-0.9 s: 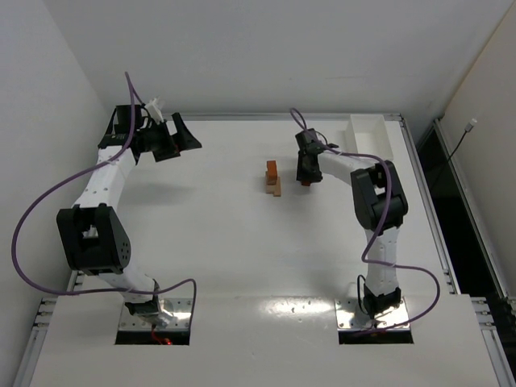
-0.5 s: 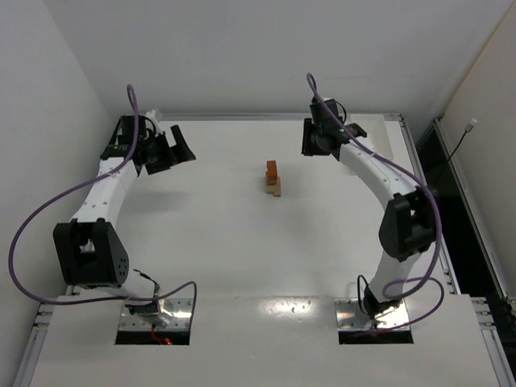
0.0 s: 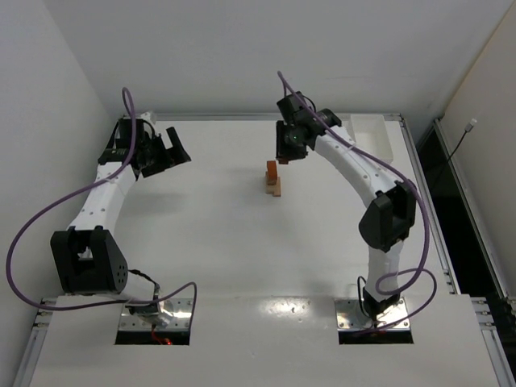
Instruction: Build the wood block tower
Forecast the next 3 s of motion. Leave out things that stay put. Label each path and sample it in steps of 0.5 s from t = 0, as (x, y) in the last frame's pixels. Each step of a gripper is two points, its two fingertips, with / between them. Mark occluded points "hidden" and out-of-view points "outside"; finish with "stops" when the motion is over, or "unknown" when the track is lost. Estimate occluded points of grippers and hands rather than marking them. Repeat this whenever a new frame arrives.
small reddish-brown wood block: (283, 160) (274, 164) (273, 169) stops
robot's right gripper: (280, 157)/(286, 158) (272, 163)/(278, 162) (271, 168)/(277, 167) (271, 168)/(277, 167) (270, 169)/(276, 168) (269, 167)/(275, 167) (262, 168)/(281, 166)

